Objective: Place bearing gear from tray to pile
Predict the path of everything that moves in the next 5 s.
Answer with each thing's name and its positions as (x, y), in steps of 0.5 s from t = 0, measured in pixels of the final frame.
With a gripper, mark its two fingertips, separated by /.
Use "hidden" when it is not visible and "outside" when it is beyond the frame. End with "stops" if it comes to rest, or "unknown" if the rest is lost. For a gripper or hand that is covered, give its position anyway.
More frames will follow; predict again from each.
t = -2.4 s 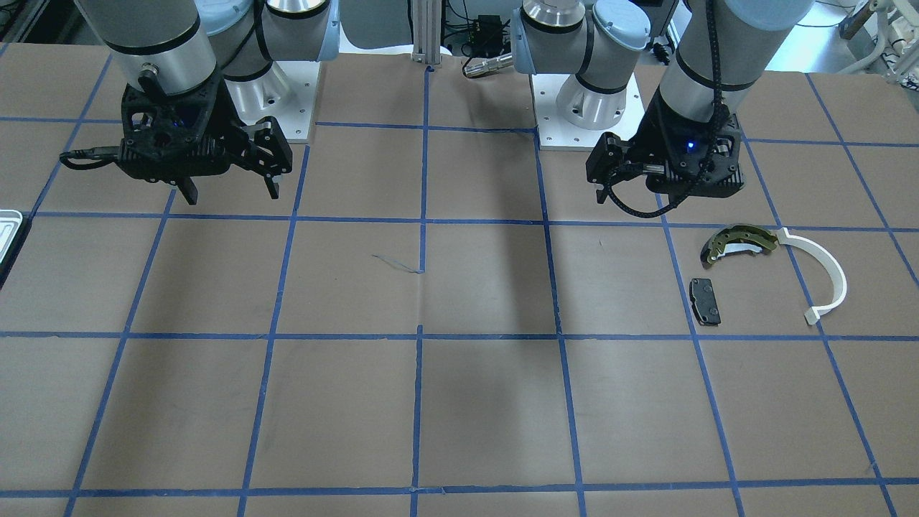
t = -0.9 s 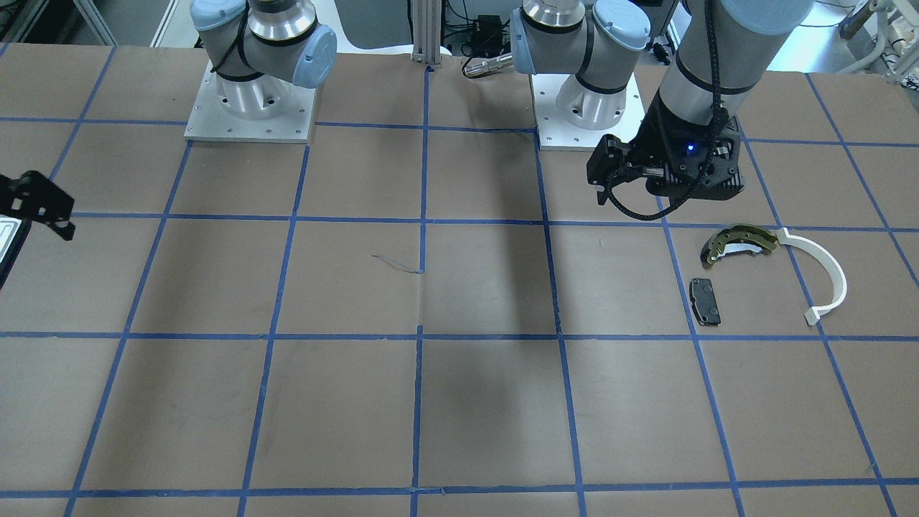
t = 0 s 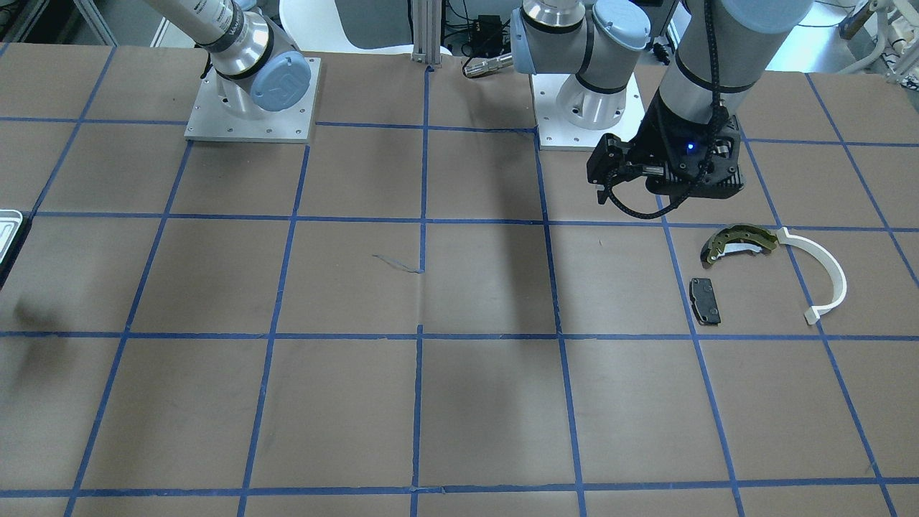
robot's right gripper: outside outside outside outside outside outside (35, 278)/(19, 278) (231, 302)/(216, 301) (395, 303)/(382, 302) (450, 290)/(436, 290) (410, 298)/(356, 300)

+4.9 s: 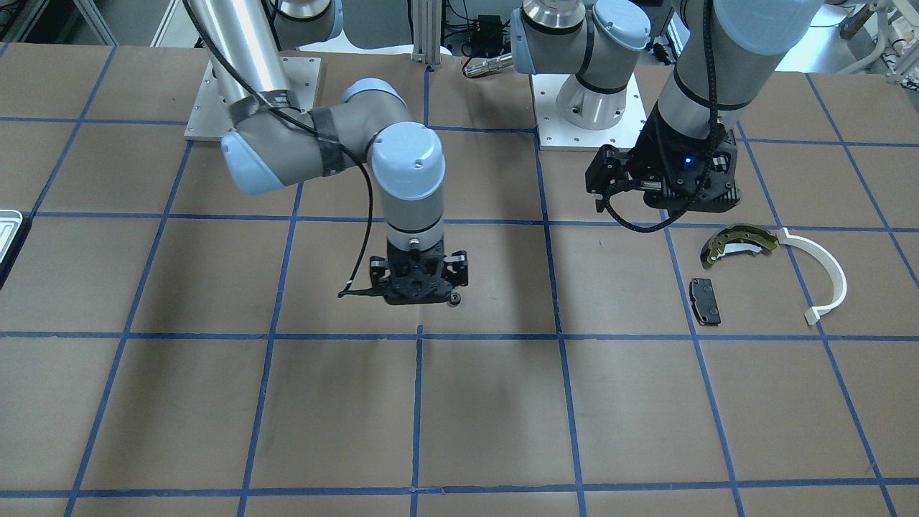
robot's left gripper: (664, 212)/(600, 208) (636, 243)/(575, 239) (540, 280)/(485, 273) (487, 291)/(438, 279) (478, 296)/(436, 286) (472, 298)/(441, 290) (467, 304)/(443, 298) (471, 308)/(458, 305) (579, 321)/(565, 318) (729, 318)/(714, 315) (788, 299)/(775, 298)
robot's right gripper: (441, 295)/(399, 296) (282, 311)/(221, 310) (105, 306)/(40, 304) outside outside outside outside outside stops

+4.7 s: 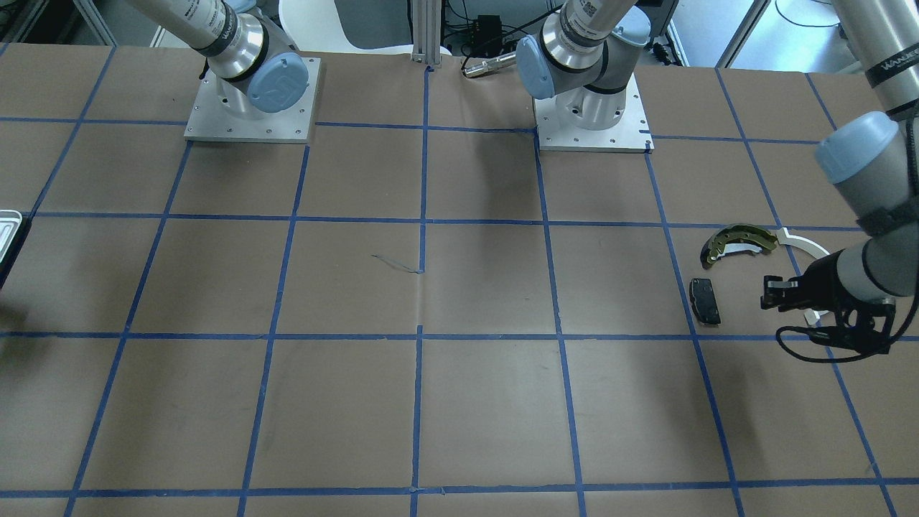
robot's left gripper: (772, 306)/(758, 304) (779, 300)/(767, 298) (756, 293)/(744, 292) (753, 296)/(741, 295) (753, 299)/(739, 298) (775, 306)/(729, 300) (747, 315)/(695, 310) (658, 311)/(600, 308) (545, 293)/(487, 287) (505, 285)/(453, 280) (485, 288)/(436, 283)
robot's right gripper: outside outside (118, 321)/(102, 321) (316, 314)/(302, 313) (429, 290)/(416, 289) (447, 292)/(427, 291) (380, 333)/(319, 327) (305, 331)/(235, 322) (256, 300)/(185, 288) (260, 236)/(192, 224) (262, 214)/(193, 202)

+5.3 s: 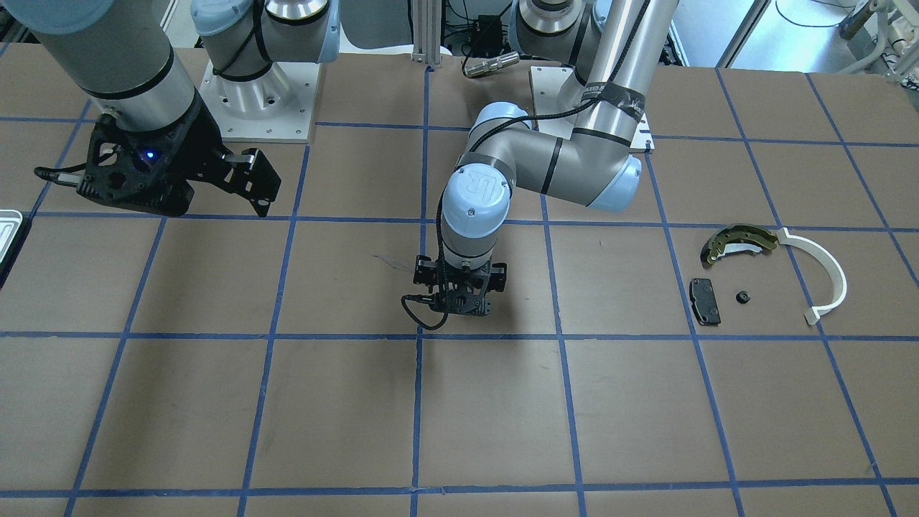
robot's left gripper: (481, 292)/(433, 287) (473, 298)/(436, 295) (463, 300)/(444, 299) (478, 313)/(465, 312) (591, 331)/(576, 331) (737, 327)/(723, 327) (784, 306)/(772, 306) (788, 307)/(776, 307) (777, 303)/(766, 302) (766, 299)/(755, 297) (761, 295)/(751, 293)
robot's right gripper: (260, 209)/(191, 197) (256, 223)/(186, 211) (256, 228)/(186, 216) stops

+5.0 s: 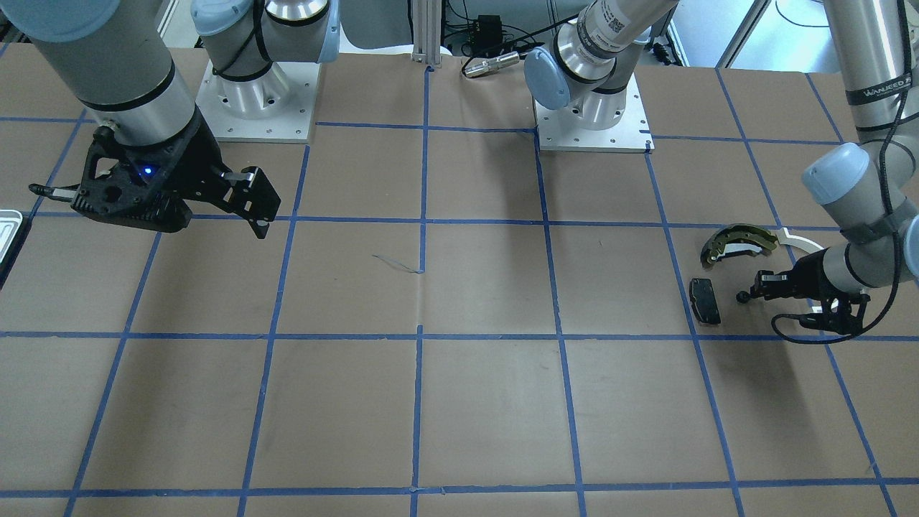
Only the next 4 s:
robot's left gripper: (761, 295)/(751, 293) (761, 292)/(750, 291) (766, 293)/(746, 290) (799, 294)/(753, 287) (827, 279)/(772, 273) (793, 247)/(726, 238) (690, 212)/(619, 204) (639, 204)/(572, 192) (653, 200)/(586, 190)
robot's right gripper: (258, 230)/(189, 219) (259, 232)/(189, 220) (258, 231)/(188, 219) (256, 232)/(187, 220) (257, 232)/(188, 220) (256, 232)/(187, 220) (254, 222)/(184, 210) (251, 207)/(178, 195) (247, 201)/(172, 192)

